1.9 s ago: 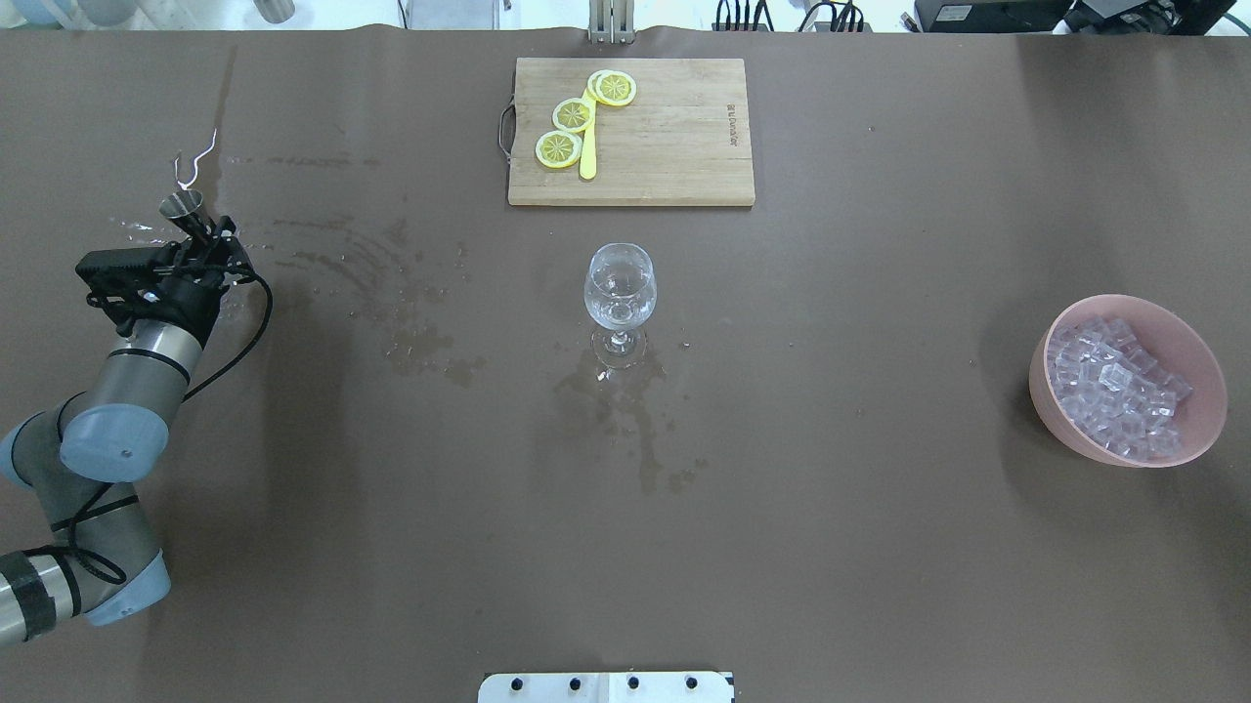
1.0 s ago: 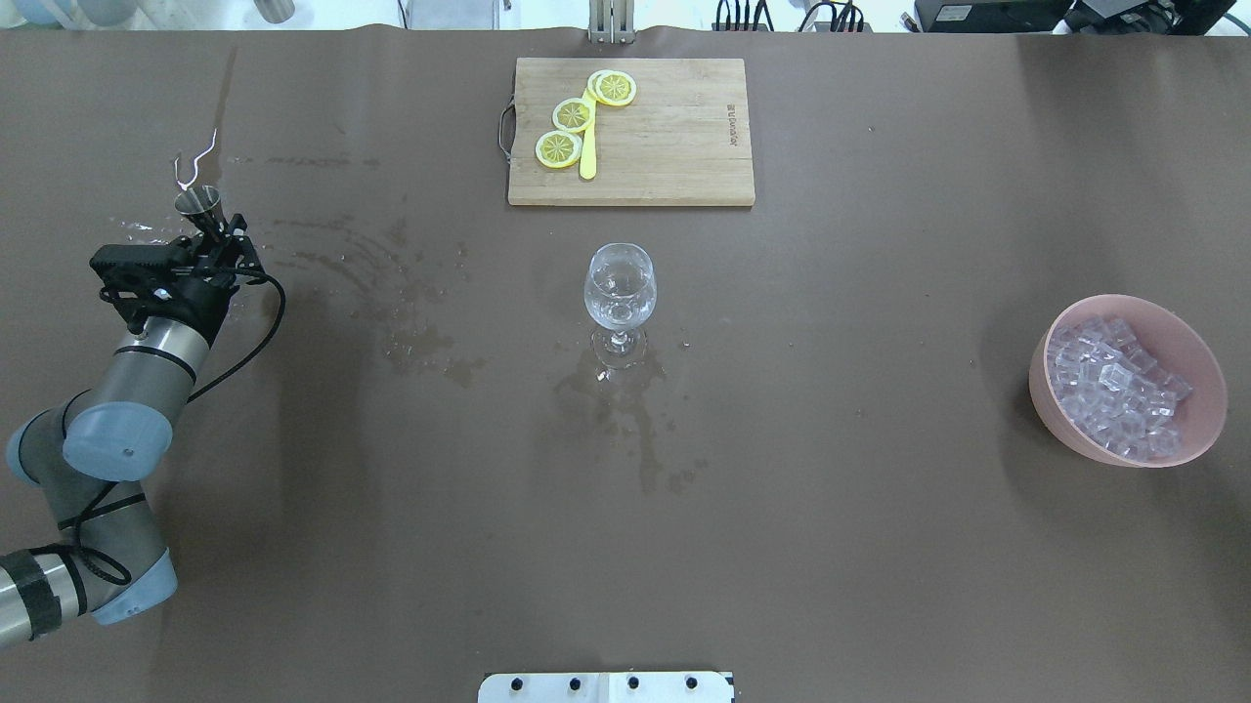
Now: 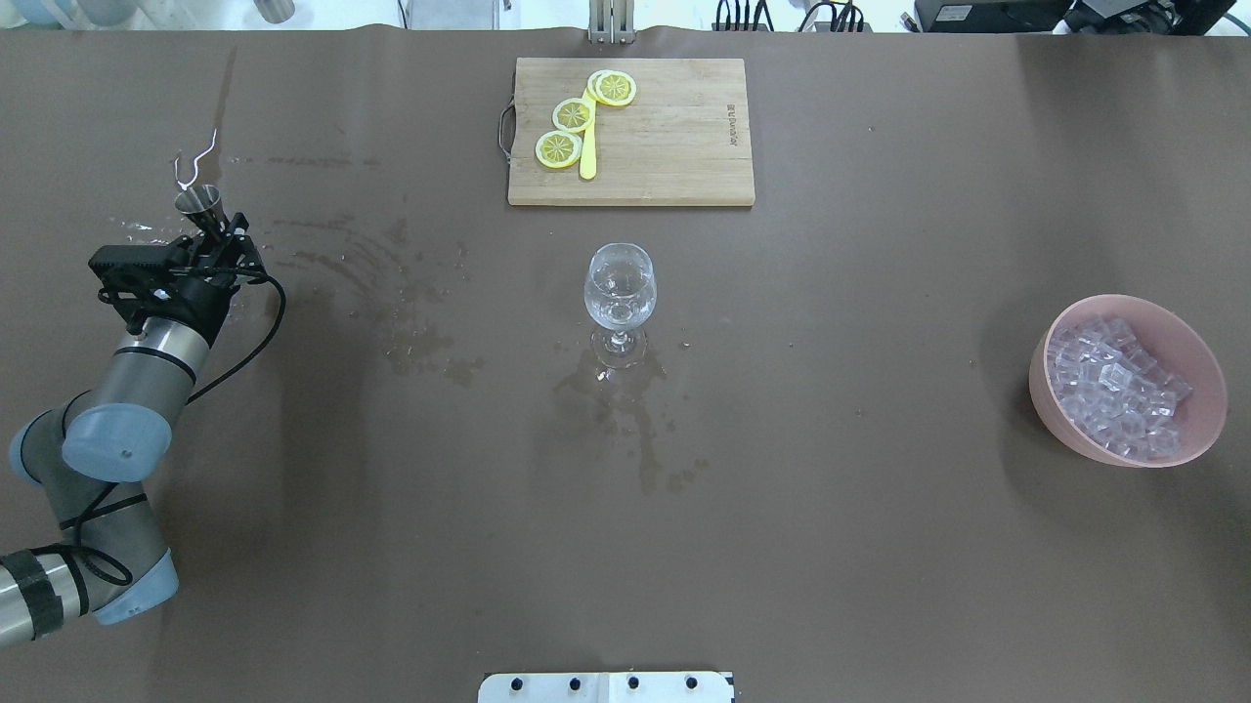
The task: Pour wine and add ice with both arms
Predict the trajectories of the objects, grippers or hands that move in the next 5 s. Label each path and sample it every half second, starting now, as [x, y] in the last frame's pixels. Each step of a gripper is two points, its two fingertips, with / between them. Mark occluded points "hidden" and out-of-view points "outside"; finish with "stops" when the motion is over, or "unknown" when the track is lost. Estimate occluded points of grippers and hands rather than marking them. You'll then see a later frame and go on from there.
steel jigger: [217, 221] [215, 222] [215, 224] [216, 229] [222, 245] stops
robot's left gripper: [230, 216]/[245, 216] [229, 216]/[243, 217] [228, 220]/[243, 221] [228, 221]/[243, 222] [221, 223]/[249, 223] [219, 223]/[253, 224] [203, 231]/[273, 238] [175, 240]/[248, 248] [137, 233]/[211, 243] [77, 177]/[155, 186] [20, 160]/[99, 164]

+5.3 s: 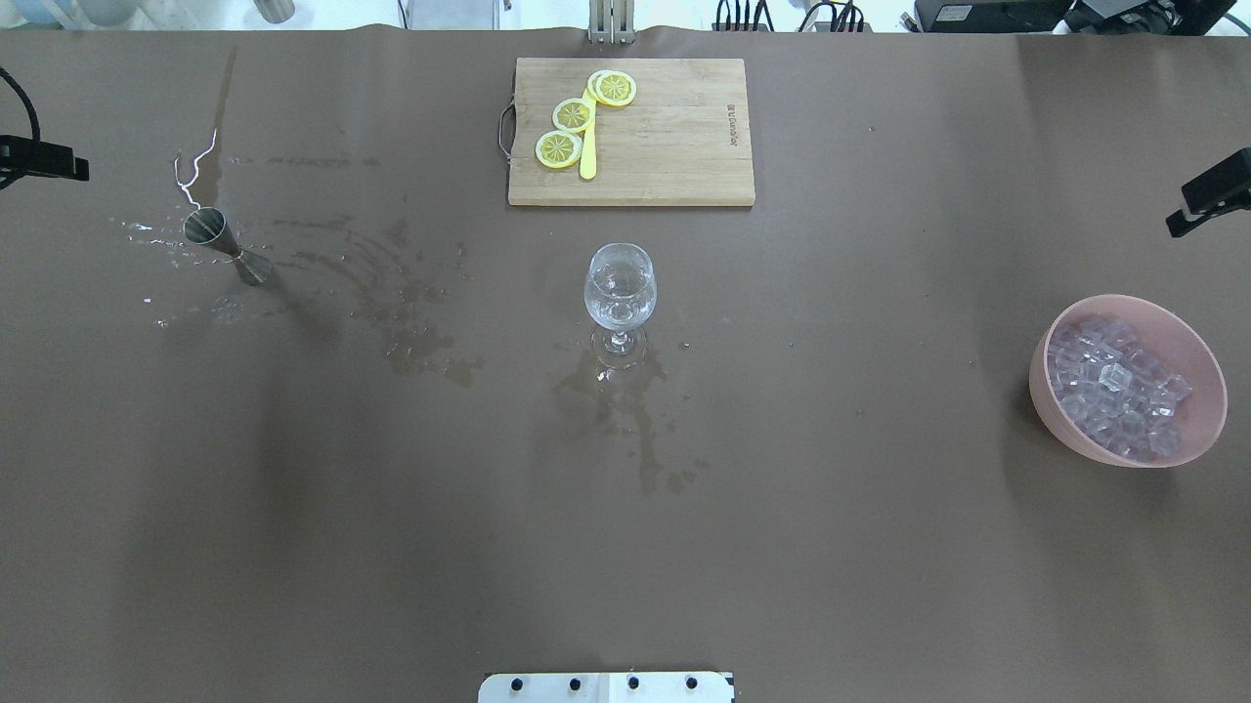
clear ice cube: [1097, 383] [1097, 383] [1097, 383] [1097, 383] [1097, 383] [1097, 383] [1097, 383] [1100, 384] [1102, 384] [1109, 372] [1100, 340]
robot's right gripper: [1185, 232]/outside [1125, 293]/[1197, 278] [1127, 346]/[1190, 323] [1104, 367]/[1165, 341] [1098, 377]/[1151, 353] [1094, 379]/[1141, 358] [1091, 381]/[1134, 362] [1096, 383]/[1131, 367] [1102, 381]/[1121, 372] [1107, 372]/[1124, 365] [1105, 326]/[1124, 320]

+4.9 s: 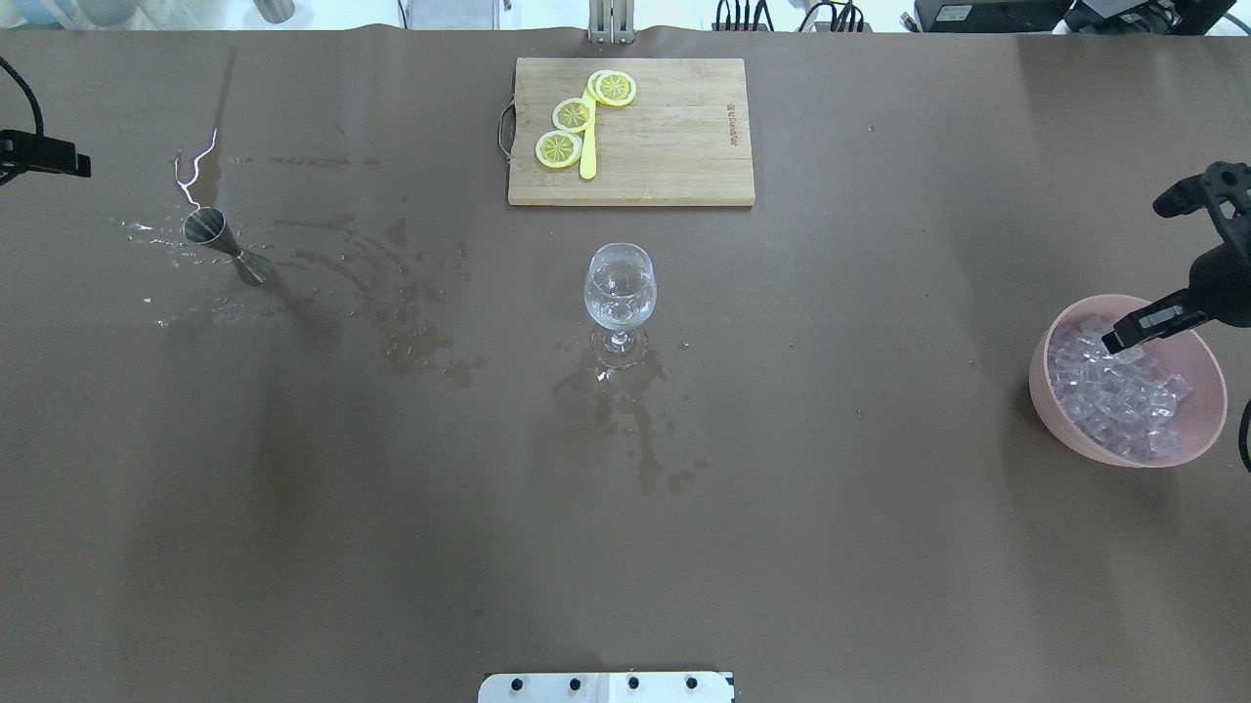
clear ice cube: [1120, 353] [1052, 306] [983, 258] [911, 219] [812, 235] [714, 252] [668, 256] [631, 259] [625, 262] [622, 291] [620, 301]
robot's left gripper: [6, 163]/[87, 166] outside/[79, 139] outside/[31, 100] outside outside outside outside outside outside outside outside
robot's right gripper: [1113, 347]/[1131, 340] [1064, 268]/[1084, 264] [989, 223]/[1011, 221] [902, 204]/[924, 205] [784, 220]/[807, 223] [698, 238]/[720, 242] [649, 248]/[672, 253] [619, 246]/[642, 251] [617, 247]/[641, 252] [602, 242]/[664, 256] [613, 221]/[697, 240]

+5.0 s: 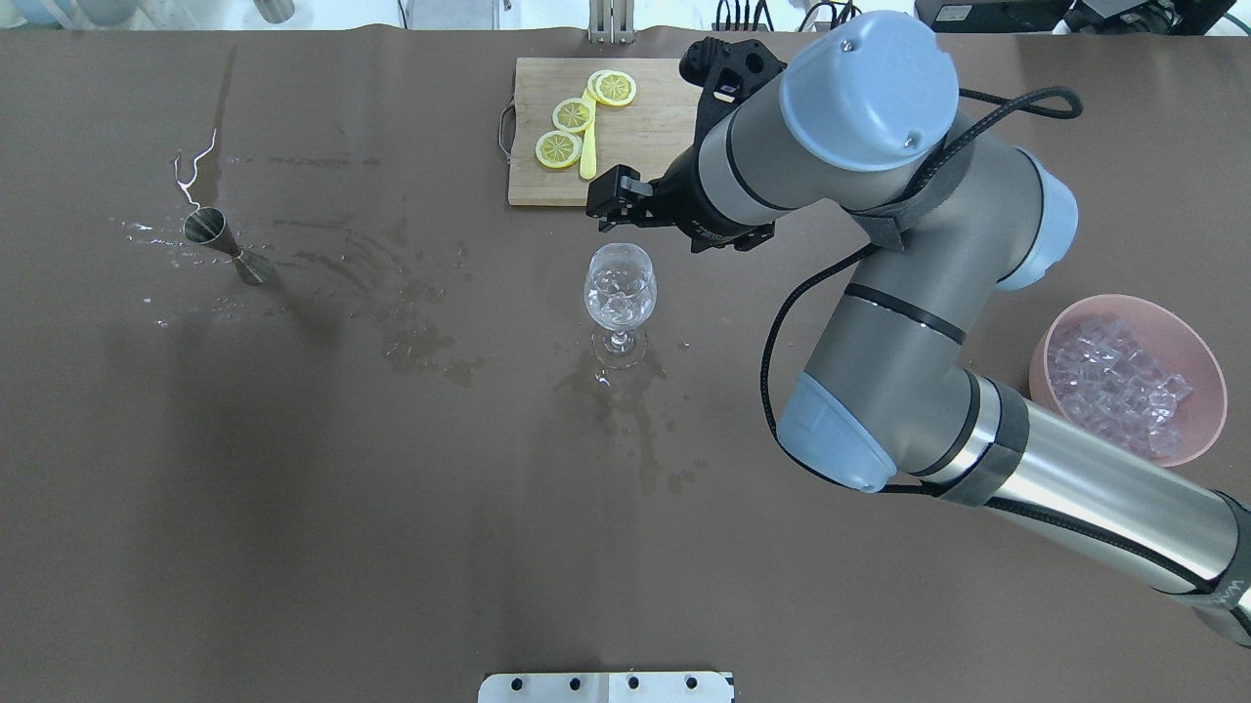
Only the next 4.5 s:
robot's right gripper: [613, 221]/[697, 240] [772, 157]/[853, 172] [985, 168]/[1062, 155] [1207, 205]/outside outside outside outside outside outside outside

